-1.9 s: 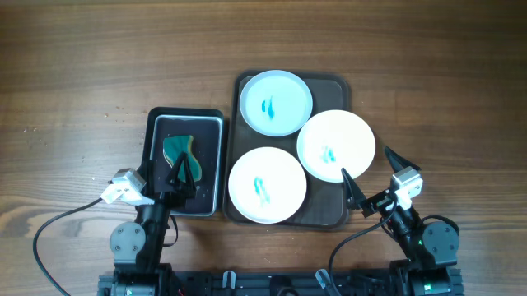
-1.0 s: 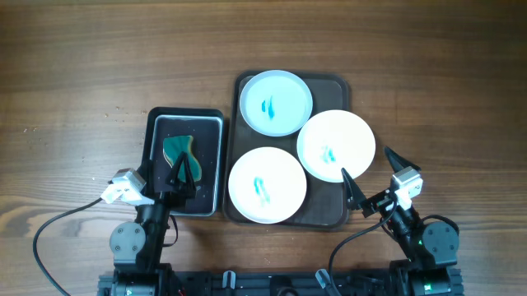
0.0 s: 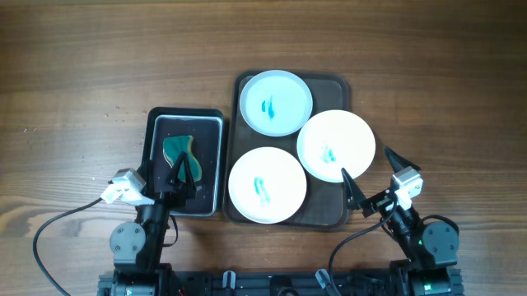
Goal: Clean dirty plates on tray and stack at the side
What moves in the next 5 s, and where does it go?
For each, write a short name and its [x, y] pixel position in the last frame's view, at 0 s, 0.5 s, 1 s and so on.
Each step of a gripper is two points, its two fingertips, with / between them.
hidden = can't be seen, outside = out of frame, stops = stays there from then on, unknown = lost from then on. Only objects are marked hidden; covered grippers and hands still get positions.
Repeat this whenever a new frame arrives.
green and yellow sponge: [182, 159] [182, 159] [182, 159] [182, 160] [182, 160] [183, 164] [184, 163] [185, 164] [187, 164] stops
robot's left gripper: [151, 159]/[183, 153] [151, 159]/[183, 153] [162, 158]/[194, 157] [160, 115]/[197, 101] [159, 151]/[186, 141] [188, 167]/[188, 166] [166, 152]/[182, 145] [170, 152]/[178, 149] [177, 160]/[185, 156] [171, 162]/[187, 156] [190, 162]/[190, 162]
robot's right gripper: [344, 169]/[383, 149] [344, 169]/[383, 149] [343, 170]/[381, 147] [335, 110]/[370, 99] [296, 182]/[320, 181] [294, 180]/[321, 180] [294, 180]/[321, 180] [293, 178]/[320, 178] [294, 180]/[322, 180] [294, 181]/[323, 181] [297, 190]/[325, 190]

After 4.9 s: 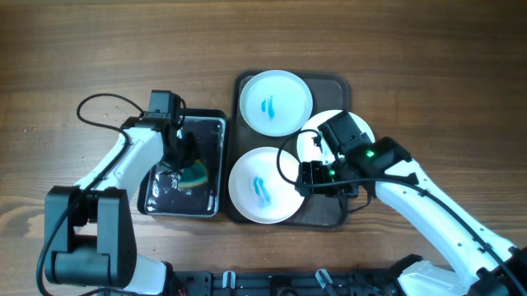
green and yellow sponge: [190, 167] [188, 163] [192, 162] [198, 162] [250, 156] [264, 162] [257, 159] [256, 158] [255, 157] [278, 167] [283, 172]
pinkish white plate: [267, 185] [266, 185] [267, 180] [268, 172] [269, 172] [270, 170] [272, 166] stops
white plate: [336, 146] [336, 146] [338, 144] [340, 141] [341, 140] [342, 139] [344, 137] stops
light blue plate: [276, 103] [276, 103] [276, 102] [276, 102] [276, 102] [277, 99] [279, 95] stops
robot's left gripper: [189, 162]/[190, 161] [187, 155]/[187, 155] [190, 155]/[190, 155] [196, 154]/[196, 154] [262, 159]/[262, 159] [244, 167]/[244, 167] [280, 161]/[280, 161] [276, 175]/[276, 175] [246, 157]/[246, 157] [294, 165]/[294, 165] [260, 173]/[260, 173]
robot's right gripper: [297, 187]/[326, 188] [301, 194]/[313, 193] [299, 178]/[303, 179] [304, 169]/[305, 170] [306, 170]/[306, 170] stops

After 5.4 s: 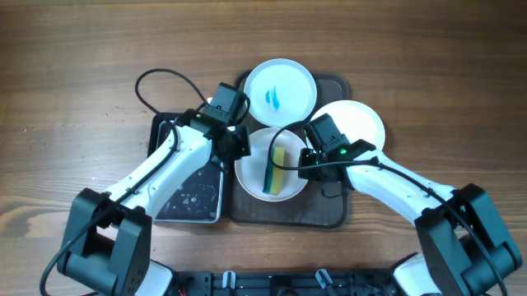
green and yellow sponge: [274, 170] [284, 174] [286, 176] [284, 176] [235, 152] [202, 162] hidden hidden hidden hidden hidden
pinkish white plate: [272, 164] [272, 164] [272, 164] [272, 164] [273, 165] [269, 157] [253, 146] [230, 136] [207, 125] [203, 119] [204, 115]
robot's left gripper: [238, 151]/[238, 151] [285, 169]/[285, 169] [280, 167]/[296, 168] [288, 176]/[288, 176] [242, 150]/[242, 150] [186, 163]/[193, 160] [153, 147]/[176, 134] [139, 154]/[176, 132] [133, 154]/[171, 132] stops
robot's right gripper: [309, 168]/[309, 168] [309, 168]/[309, 168] [309, 168]/[309, 168] [309, 168]/[309, 168] [309, 168]/[309, 168] [309, 158]/[309, 158] [263, 125]/[264, 125] [234, 120]/[234, 120] [232, 120]/[233, 119] [228, 111]/[228, 111] [225, 107]/[226, 106]

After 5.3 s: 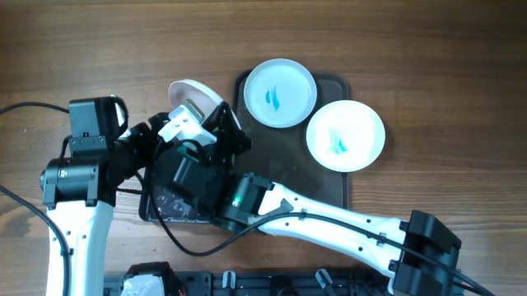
green and yellow sponge: hidden hidden hidden [191, 170] [191, 170] [191, 170] [191, 170] [191, 170] [191, 162] [191, 157] [186, 153]
black water tub: [185, 168] [185, 168] [185, 168] [185, 168] [185, 168] [185, 168] [185, 168] [185, 168] [187, 161] [187, 156] [179, 152]
pinkish white plate: [205, 113] [206, 111] [211, 111] [239, 98] [318, 102] [408, 131] [407, 137] [403, 136] stops
robot's left gripper: [133, 153]/[171, 131] [133, 153]/[171, 131] [133, 153]/[171, 131] [133, 153]/[171, 131] [133, 153]/[171, 131] [133, 153]/[171, 131] [133, 153]/[171, 131] [172, 143]/[175, 142] [186, 120]/[186, 120] [167, 108]/[167, 108] [155, 112]/[155, 112]
robot's right gripper: [224, 104]/[224, 104] [224, 102]/[224, 102] [215, 101]/[215, 101] [259, 108]/[259, 107] [446, 89]/[447, 89] [464, 166]/[465, 166] [429, 160]/[440, 170] [408, 137]/[418, 141] [405, 139]/[414, 143] [407, 135]/[416, 139] [407, 135]/[416, 139]

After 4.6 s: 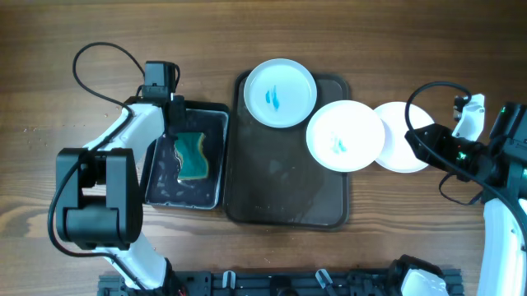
green and yellow sponge: [191, 156] [185, 152] [179, 146] [180, 147] [180, 148] [181, 148] [182, 150] stops
black water tub: [187, 155] [178, 151] [175, 144] stops
white plate: [346, 136] [346, 136] [346, 136] [345, 137] [341, 144] [290, 170] [287, 173] stops
robot's left gripper: [166, 112]/[166, 112] [154, 107]/[154, 107] [153, 109]/[154, 108] [165, 118]/[191, 111] [179, 130]/[218, 122] [176, 130]/[215, 121] [181, 152]/[200, 145] [182, 154]/[197, 150] [165, 132]/[184, 124] [173, 131]/[178, 129] [169, 147]/[185, 142]
robot's right gripper: [407, 135]/[415, 139] [407, 135]/[416, 139] [402, 137]/[415, 141] [374, 123]/[391, 126] [378, 149]/[378, 149] [323, 172]/[325, 172] [327, 146]/[340, 146] [328, 149]/[342, 149] stops

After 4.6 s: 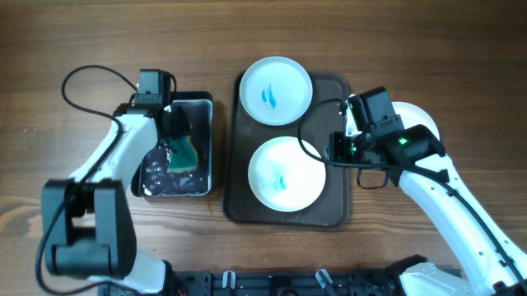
green and yellow sponge: [181, 151] [183, 153] [183, 145] [196, 131] [273, 147] [277, 151] [273, 152] [301, 158] [283, 157] [252, 144] [205, 143]
white plate: [287, 173] [287, 173] [287, 173] [286, 172] [284, 163] [284, 160] [287, 159] [294, 158] [290, 159] stops
robot's left gripper: [165, 131]/[182, 126] [174, 152]/[187, 147] [178, 146]/[178, 146] [189, 127]/[190, 126] [271, 139]/[271, 139] [272, 161]/[272, 161] [273, 150]/[273, 150] [317, 165]/[317, 165] [281, 162]/[281, 162] [255, 147]/[255, 147] [183, 133]/[183, 133]
robot's right gripper: [327, 151]/[341, 151] [327, 151]/[342, 151] [322, 157]/[341, 159] [320, 164]/[321, 164] [320, 163]/[320, 163] [320, 163]/[321, 163] [322, 164]/[322, 164] [329, 163]/[329, 163] [323, 165]/[324, 165] stops

